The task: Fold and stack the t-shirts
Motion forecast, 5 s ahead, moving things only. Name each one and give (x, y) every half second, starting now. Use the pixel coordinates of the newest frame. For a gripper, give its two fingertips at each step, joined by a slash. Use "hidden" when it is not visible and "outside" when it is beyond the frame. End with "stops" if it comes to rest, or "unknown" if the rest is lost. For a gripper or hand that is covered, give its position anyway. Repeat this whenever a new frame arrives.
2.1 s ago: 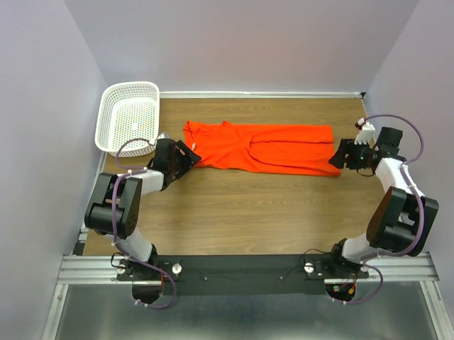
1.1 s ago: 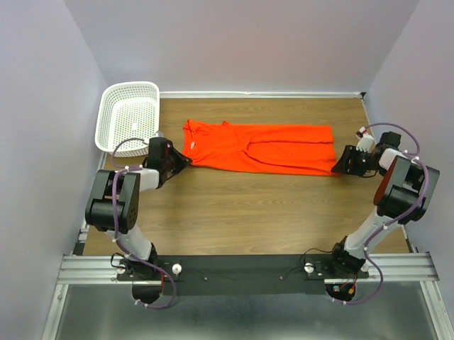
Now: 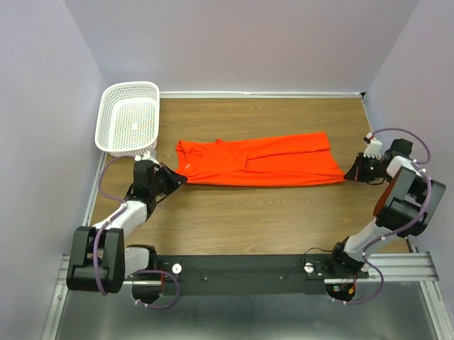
robot's left gripper: (186, 177)/(186, 177) (186, 183)/(186, 183) (186, 185)/(186, 185) (186, 185)/(186, 185) (186, 182)/(186, 182) (181, 176)/(190, 173) (179, 158)/(189, 153) (166, 156)/(181, 152) (172, 172)/(186, 168) stops
robot's right gripper: (345, 177)/(345, 177) (336, 167)/(344, 167) (328, 166)/(332, 167) (330, 164)/(330, 164) (332, 163)/(332, 163) (334, 156)/(344, 155) (320, 172)/(328, 167) (290, 166)/(293, 154) (249, 145)/(251, 136) (240, 148)/(243, 141) (239, 147)/(239, 147)

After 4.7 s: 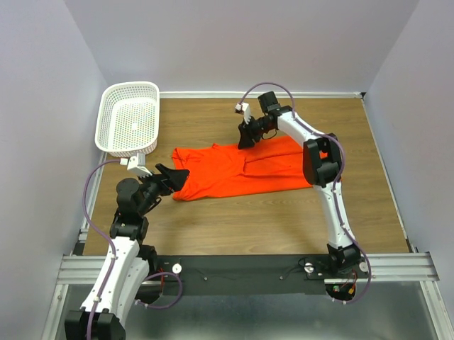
orange t-shirt: (255, 166) (255, 164) (259, 150) (269, 135) (269, 135) (269, 135) (269, 135) (269, 138) (264, 150) (259, 159) (259, 159)
robot's left gripper: (174, 173)/(188, 170) (175, 173)/(188, 170) (175, 173)/(188, 169) (177, 174)/(189, 170) (178, 174)/(190, 171) (179, 174)/(191, 173) (179, 174)/(191, 173) (180, 175)/(191, 173) (181, 175)/(192, 173) (193, 170)/(203, 165) (217, 149)/(224, 146)
robot's right gripper: (238, 149)/(241, 143) (239, 146)/(239, 146) (246, 125)/(246, 125) (269, 117)/(283, 115) (286, 150)/(298, 133) (295, 170)/(301, 162) (298, 173)/(301, 169) (300, 170)/(300, 170) (269, 193)/(269, 193) (256, 178)/(262, 166) (297, 151)/(308, 145)

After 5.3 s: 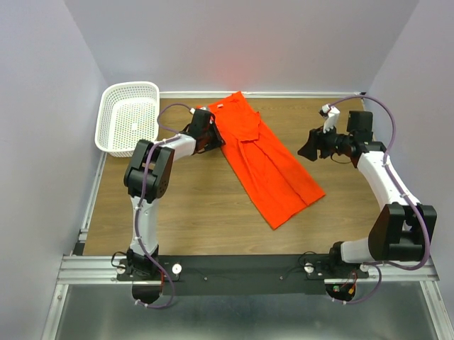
orange t-shirt: (259, 159) (247, 159) (240, 159) stops
robot's left gripper: (221, 145)/(224, 143) (211, 145)/(211, 145) (192, 148)/(202, 145) (201, 160)/(213, 161) (253, 225)/(264, 234) (254, 221)/(263, 229) (260, 225)/(260, 225) (256, 225)/(256, 225) (254, 227)/(254, 227) (253, 230)/(253, 230) (265, 239)/(265, 239)
robot's right gripper: (299, 152)/(309, 146) (301, 152)/(311, 146) (298, 160)/(308, 154) (292, 183)/(300, 179) (301, 183)/(309, 169) (306, 200)/(308, 183) (312, 203)/(310, 184) (304, 210)/(297, 194) (296, 202)/(292, 192) (293, 197)/(293, 197) (303, 207)/(303, 207)

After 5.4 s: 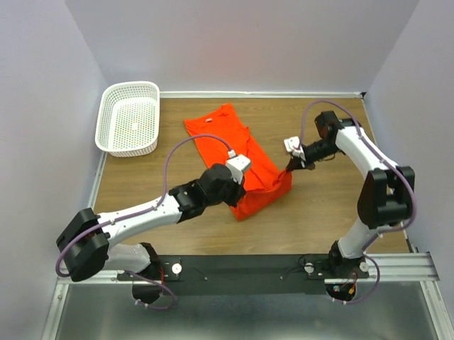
orange t-shirt: (238, 160) (234, 154) (233, 152) (232, 150) (231, 149) (231, 149) (231, 149) (230, 148) (234, 151) (249, 161) (260, 169)
robot's left gripper: (246, 193)/(246, 193) (216, 160)/(216, 160) (213, 153)/(213, 153) (210, 153)/(210, 153) (188, 133)/(197, 132) (197, 155)/(213, 157) (232, 191)/(247, 196) (229, 190)/(245, 196) (226, 193)/(241, 200) (219, 192)/(239, 199) (240, 166)/(255, 189)
robot's right gripper: (284, 170)/(284, 170) (252, 139)/(252, 139) (249, 132)/(249, 132) (247, 131)/(247, 131) (240, 124)/(249, 114) (273, 172)/(269, 154) (273, 178)/(266, 164) (268, 172)/(267, 168) (268, 171)/(268, 171) (294, 202)/(292, 195) (304, 194)/(307, 171)

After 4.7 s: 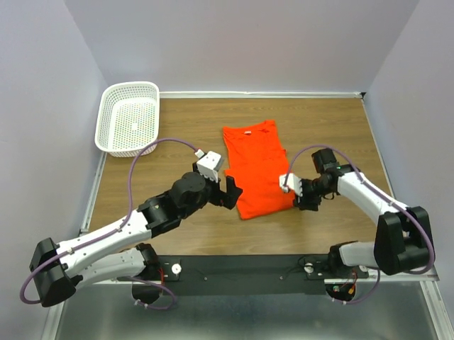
orange t-shirt: (260, 169) (260, 169) (260, 169) (260, 169) (261, 167) (262, 158) (261, 148) (259, 141) (258, 141) (258, 142) (286, 141)
robot's left gripper: (221, 180)/(242, 190) (251, 203)/(252, 224) (251, 212)/(250, 228) (248, 213)/(248, 219) (249, 213)/(249, 213) (239, 164)/(239, 164) (234, 126)/(234, 126) (222, 107)/(229, 119) (186, 98)/(207, 103) (196, 148)/(214, 153) (190, 149)/(208, 156)
robot's right gripper: (300, 208)/(299, 194) (305, 210)/(302, 188) (300, 215)/(294, 195) (294, 203)/(292, 196) (295, 204)/(295, 204) (290, 159)/(290, 159) (277, 124)/(277, 124) (268, 119)/(282, 109) (278, 128)/(292, 128) (269, 143)/(276, 144) (309, 141)/(309, 141)

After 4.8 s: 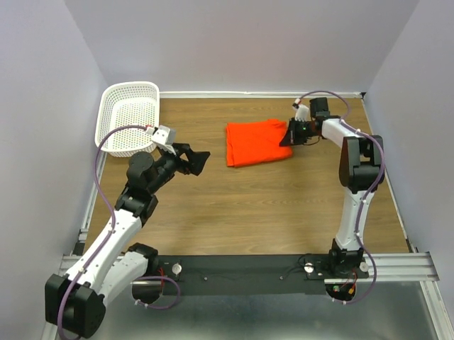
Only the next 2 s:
orange t-shirt: (259, 142) (328, 140) stops
robot's left gripper: (191, 145)/(209, 152) (192, 150)/(209, 158) (188, 149)/(206, 157) (169, 144)/(191, 146) (142, 147)/(168, 146)
robot's right gripper: (281, 145)/(281, 145) (344, 141)/(362, 140) (342, 138)/(363, 130) (300, 157)/(316, 148) (331, 134)/(357, 136)

